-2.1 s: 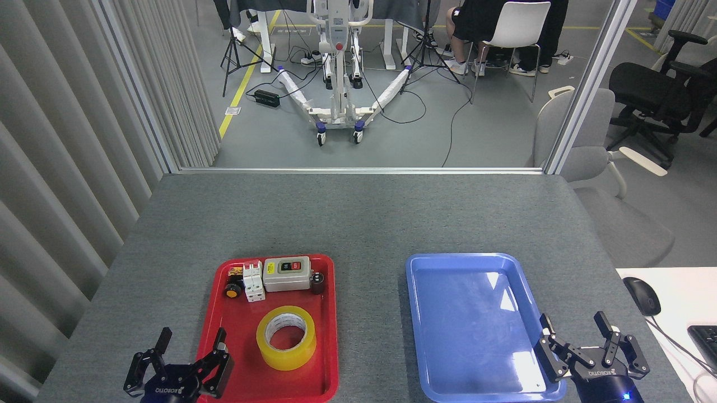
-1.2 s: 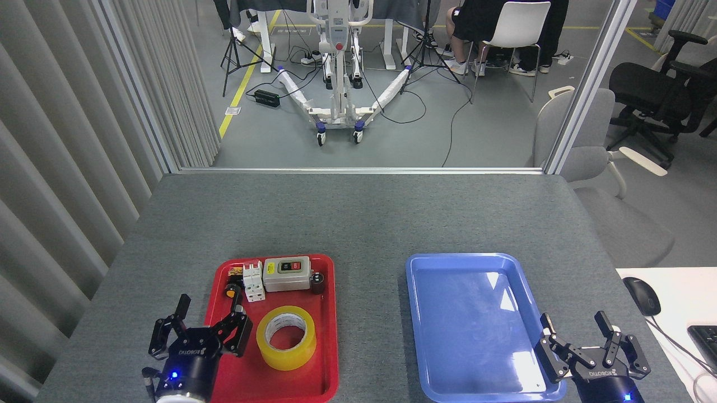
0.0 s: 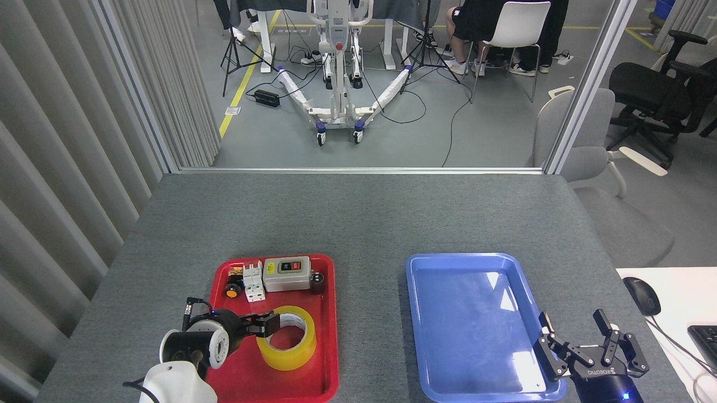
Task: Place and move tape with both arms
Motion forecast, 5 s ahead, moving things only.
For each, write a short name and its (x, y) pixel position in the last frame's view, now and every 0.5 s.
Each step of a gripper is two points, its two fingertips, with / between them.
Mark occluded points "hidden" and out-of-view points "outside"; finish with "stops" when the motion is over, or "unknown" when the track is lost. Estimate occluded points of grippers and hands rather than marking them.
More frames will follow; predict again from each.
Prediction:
yellow tape roll: (286, 338) (286, 338) (286, 338) (285, 339) (272, 340) (293, 319) (334, 301) (357, 310) (345, 317) (338, 345) (338, 352)
robot's left gripper: (226, 314)/(270, 313) (236, 318)/(279, 318) (234, 332)/(277, 334) (236, 336)/(265, 337) (243, 338)/(243, 338) (273, 320)/(273, 320) (348, 323)/(348, 323) (379, 329)/(379, 329) (372, 334)/(372, 334) (369, 361)/(369, 361) (367, 365)/(367, 365)
robot's right gripper: (595, 311)/(544, 314) (595, 311)/(544, 314) (598, 312)/(547, 315) (599, 311)/(548, 314) (589, 308)/(538, 312) (566, 305)/(517, 311) (563, 240)/(513, 244) (492, 275)/(465, 295) (434, 276)/(416, 311) (394, 283)/(380, 325) (387, 291)/(375, 336)

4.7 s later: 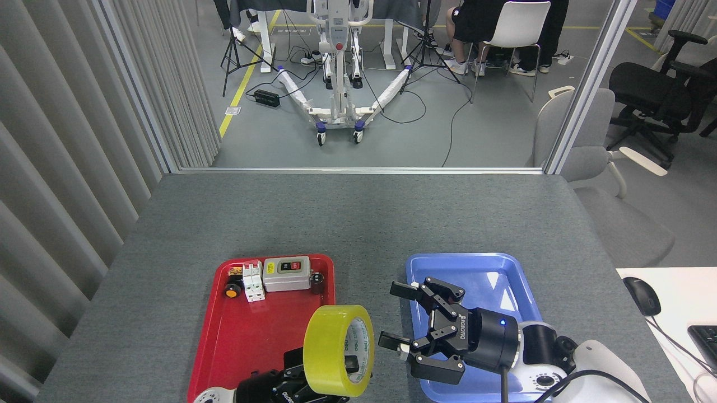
yellow tape roll: (338, 350) (337, 352) (335, 354) (335, 354) (347, 343) (385, 310) (466, 271) (500, 294) (486, 300) (474, 302) (469, 302)
robot's left gripper: (368, 364)/(368, 364) (365, 367)/(365, 367) (363, 367)/(363, 367) (361, 376)/(353, 358) (356, 385)/(342, 353) (341, 372)/(326, 341) (271, 318)/(286, 304) (199, 290)/(250, 287) (232, 293)/(279, 295) (226, 289)/(272, 293) (223, 287)/(269, 292)
robot's right gripper: (390, 291)/(380, 337) (373, 296)/(360, 339) (352, 311)/(343, 333) (349, 318)/(344, 330) (349, 321)/(345, 333) (404, 281)/(400, 288) (505, 264)/(496, 265) (529, 292)/(519, 292) (513, 304)/(502, 304) (503, 303)/(491, 301) (498, 304)/(483, 302)

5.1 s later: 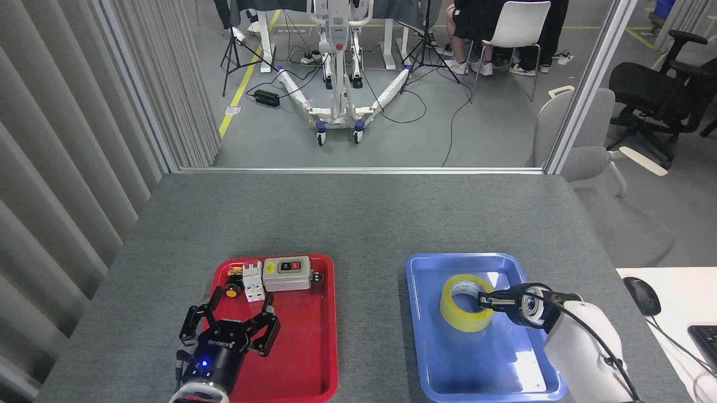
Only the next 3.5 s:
robot's left gripper: (222, 285)/(269, 290) (219, 284)/(266, 289) (215, 279)/(262, 285) (211, 273)/(258, 279) (209, 275)/(256, 281) (206, 276)/(253, 281) (204, 276)/(251, 281) (201, 280)/(248, 284)
robot's right gripper: (498, 304)/(481, 302) (499, 293)/(468, 290) (532, 259)/(489, 261) (563, 286)/(514, 290) (584, 304)/(533, 304) (595, 305)/(544, 303) stops

